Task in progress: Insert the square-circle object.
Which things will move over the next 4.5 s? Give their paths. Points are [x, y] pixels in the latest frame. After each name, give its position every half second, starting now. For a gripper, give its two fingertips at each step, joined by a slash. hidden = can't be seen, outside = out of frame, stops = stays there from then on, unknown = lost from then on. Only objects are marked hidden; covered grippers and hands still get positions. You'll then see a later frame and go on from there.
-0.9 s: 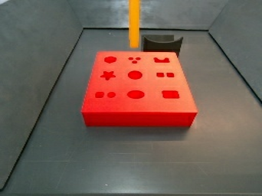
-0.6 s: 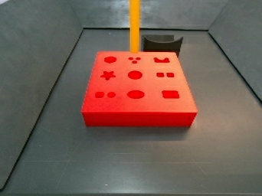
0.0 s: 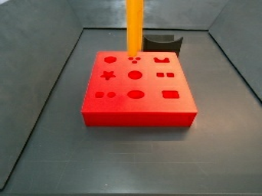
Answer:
orange two-pronged square-circle peg: [135, 8] [133, 11] [129, 15] [122, 26] [115, 36] [110, 44] [102, 54] [101, 59] [102, 61] [101, 63]
gripper: outside outside outside [127, 6]/[125, 0] [114, 25]/[117, 18] [105, 30]/[109, 22] [96, 41]/[101, 32] [96, 48]/[99, 38] [102, 48]/[104, 39] [97, 54]/[100, 44]

